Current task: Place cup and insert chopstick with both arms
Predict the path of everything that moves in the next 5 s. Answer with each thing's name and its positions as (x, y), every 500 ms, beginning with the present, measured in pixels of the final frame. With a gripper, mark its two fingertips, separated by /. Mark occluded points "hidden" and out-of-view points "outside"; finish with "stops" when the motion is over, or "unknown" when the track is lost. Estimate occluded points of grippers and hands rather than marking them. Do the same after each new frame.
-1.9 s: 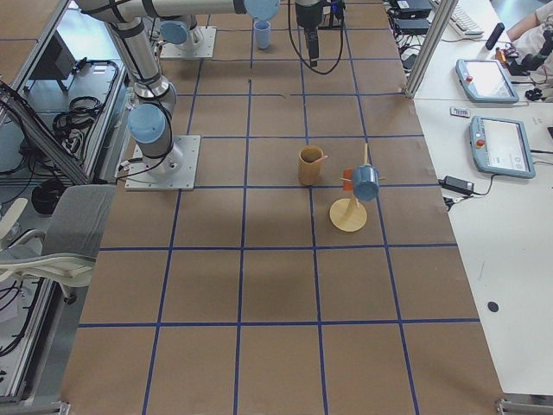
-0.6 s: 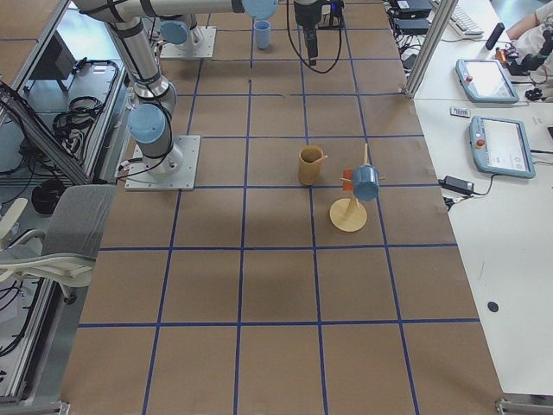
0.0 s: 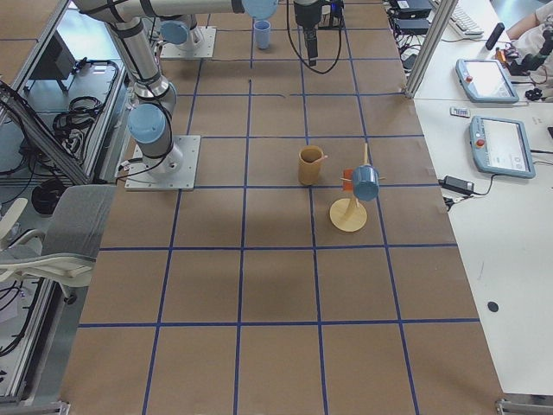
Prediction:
light blue cup: (262, 35) (262, 35) (262, 35) (262, 35) (262, 35) hidden hidden hidden hidden (258, 73) (255, 81)
robot's left gripper: outside outside outside outside/(279, 7) (267, 17)/(266, 29) (258, 27)/(256, 37) (260, 33)/(260, 34) (275, 31)/(275, 31) (269, 55)/(269, 55) (253, 74)/(253, 75) (252, 79)/(252, 81)
robot's right gripper: (310, 48)/(313, 65) (310, 48)/(313, 65) (310, 48)/(313, 65) (310, 49)/(313, 66) (310, 55)/(318, 72) (309, 78)/(326, 93) (311, 103)/(331, 119) (309, 125)/(333, 137) (306, 142)/(331, 152) (308, 149)/(335, 154) (310, 155)/(337, 158)

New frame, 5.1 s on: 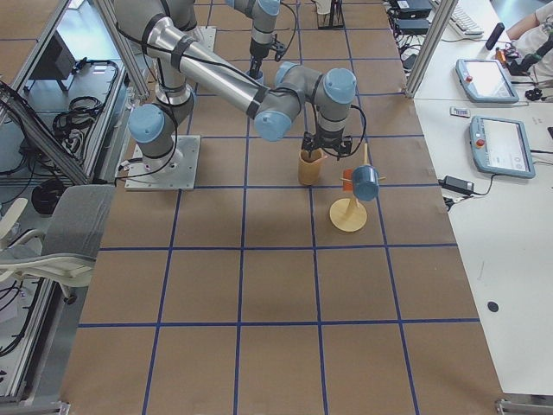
pink chopstick: (314, 163) (314, 164) (313, 165) (312, 166) (310, 164) (308, 157) (307, 135) (304, 97) (287, 67) (263, 55) (253, 56)
robot's left gripper: (254, 77)/(253, 81) (269, 52)/(266, 63) (281, 6)/(281, 16) outside outside stops
robot's right gripper: (311, 156)/(337, 159) (311, 162)/(333, 165) (315, 164)/(323, 165) (312, 163)/(318, 164) (311, 161)/(313, 161) (309, 157)/(312, 157) (307, 132)/(310, 133) (301, 87)/(304, 89) (279, 48)/(280, 49) (253, 36)/(254, 37) (243, 39)/(243, 41)

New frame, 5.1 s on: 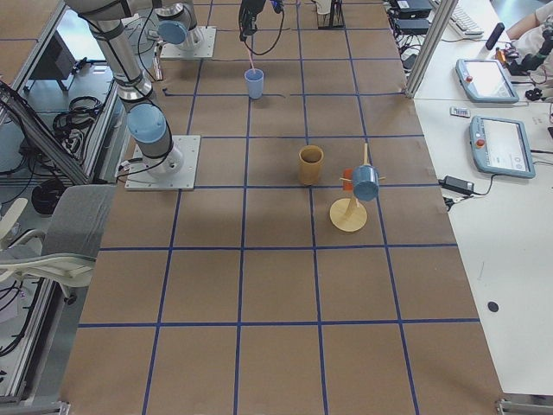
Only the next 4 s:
pink chopstick: (251, 57) (249, 60) (248, 65) (247, 70) (246, 75) stops
robot's right gripper: (242, 39)/(242, 41) (240, 42)/(241, 44) (246, 51)/(246, 52) (246, 61)/(246, 63) (248, 59)/(250, 63) (265, 40)/(271, 56) (300, 36)/(305, 52) (306, 43)/(310, 61) (298, 46)/(300, 64)

